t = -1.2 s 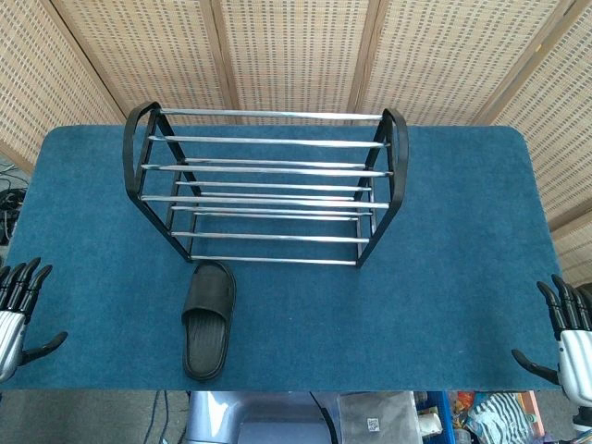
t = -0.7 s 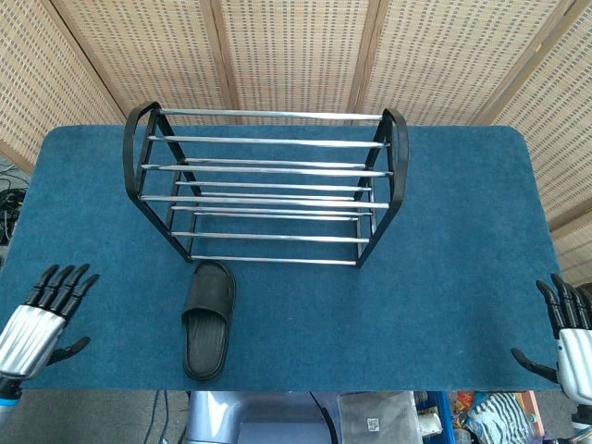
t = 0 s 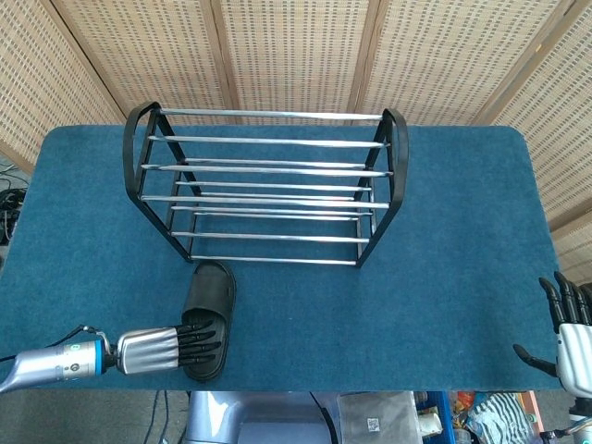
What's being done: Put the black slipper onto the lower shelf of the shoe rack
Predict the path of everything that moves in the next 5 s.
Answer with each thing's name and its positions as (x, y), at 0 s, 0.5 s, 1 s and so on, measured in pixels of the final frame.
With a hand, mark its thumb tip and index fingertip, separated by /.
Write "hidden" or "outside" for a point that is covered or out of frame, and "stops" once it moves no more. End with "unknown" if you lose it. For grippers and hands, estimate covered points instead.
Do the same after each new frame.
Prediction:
black slipper: (208, 319) (208, 319) (208, 320) (210, 322) (211, 330) (215, 331) (221, 316) (228, 281) (224, 248) (224, 236) (225, 235)
left robot hand: (185, 355)/(215, 357) (204, 346)/(231, 346) (214, 351)/(243, 354) (216, 354)/(238, 360) (216, 363)/(231, 373) (214, 369)/(229, 384) (219, 360)/(234, 373) (225, 323)/(238, 335) (228, 286)/(243, 295) (230, 272)/(248, 280) (226, 276)/(250, 283)
right robot hand: (514, 345)/(540, 278) (517, 344)/(545, 277) (518, 344)/(546, 277) (521, 344)/(550, 276) (521, 345)/(551, 277) (520, 346)/(550, 279) (523, 346)/(553, 278) (532, 339)/(567, 273) (540, 332)/(579, 268) (543, 330)/(583, 268) (543, 331)/(584, 269)

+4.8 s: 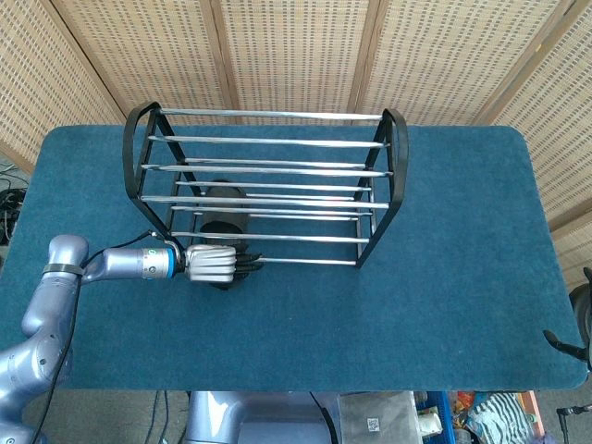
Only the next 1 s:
left robot hand: (226, 270)/(249, 276) (227, 285)/(253, 293) (206, 312)/(237, 317)

